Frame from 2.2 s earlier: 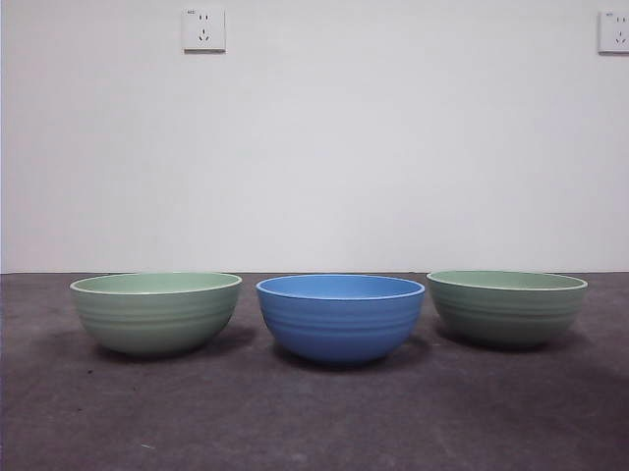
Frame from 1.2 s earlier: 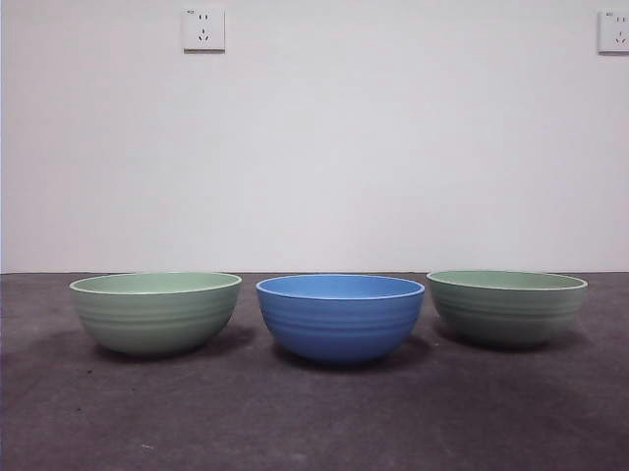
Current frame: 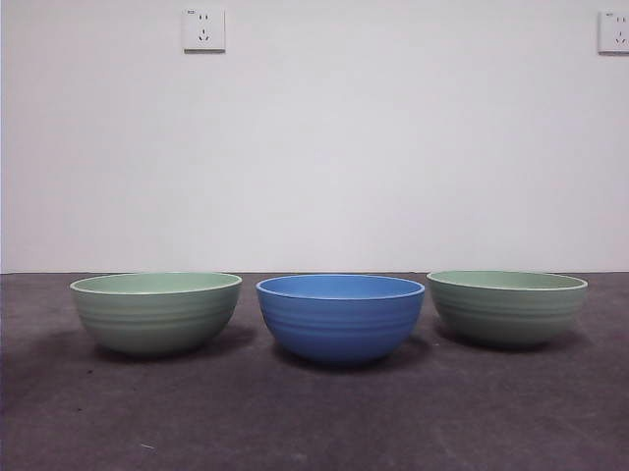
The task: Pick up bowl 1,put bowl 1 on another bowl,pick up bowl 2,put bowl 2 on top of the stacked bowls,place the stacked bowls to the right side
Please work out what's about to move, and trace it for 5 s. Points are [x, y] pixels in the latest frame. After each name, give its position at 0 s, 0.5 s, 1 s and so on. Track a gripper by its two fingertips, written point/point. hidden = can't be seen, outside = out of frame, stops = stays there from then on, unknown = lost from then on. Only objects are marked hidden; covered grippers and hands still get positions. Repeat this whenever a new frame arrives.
green bowl: [507, 308] [507, 308] [507, 308] [507, 308] [507, 308] [507, 308] [506, 299] [465, 263] [361, 214] [344, 274] [340, 290]
right gripper: outside outside outside outside [517, 201]/[618, 228] [517, 278]/[598, 291] [544, 286]/[580, 291] [520, 255]/[534, 257] [416, 207]/[429, 211] [390, 272]/[414, 274] [376, 216]/[414, 226]

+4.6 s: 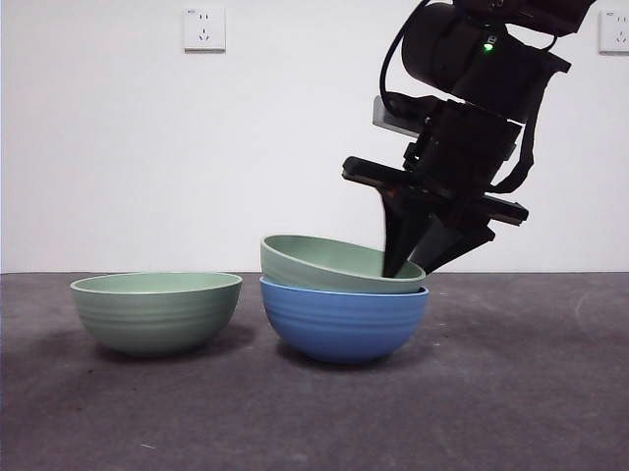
green bowl: [156, 313] [156, 313] [156, 313] [156, 313] [156, 313] [150, 270] [263, 116] [312, 192] [338, 276] stops
left gripper: outside outside outside [48, 290]/[126, 273] [75, 310]/[116, 303] [84, 266]/[98, 265] [195, 114]/[209, 109] [245, 185]/[257, 184] [263, 269]/[291, 272] [211, 118]/[260, 99] outside
right gripper: [385, 281]/[413, 282] [374, 199]/[414, 211] outside outside outside outside outside outside outside [466, 27]/[559, 80] [401, 163]/[492, 198]

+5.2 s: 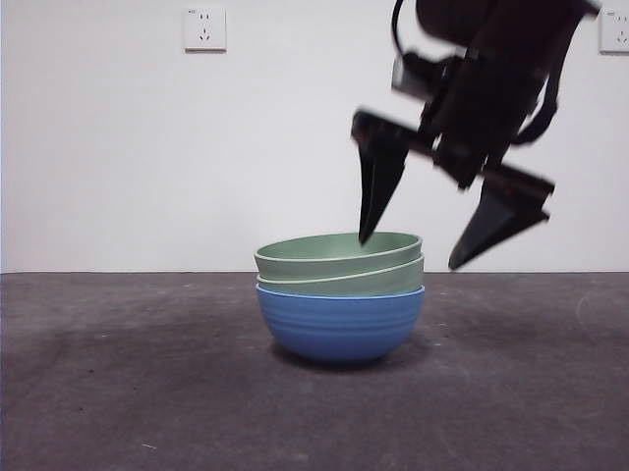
green bowl: [340, 292] [340, 292] [339, 295] [409, 254] [475, 270] [489, 283] stops
green bowl: [338, 276] [338, 276] [340, 275] [410, 234] [475, 252] [489, 267] stops
blue bowl: [339, 319] [339, 319] [338, 319] [407, 276] [475, 291] [489, 303] stops
right gripper: [362, 244]/[452, 269] [371, 283]/[447, 316] [389, 287]/[425, 303] [456, 248]/[483, 258] [522, 265]/[548, 275] [531, 282]/[567, 300] [552, 195]/[602, 215] [599, 72]/[627, 91] outside outside outside

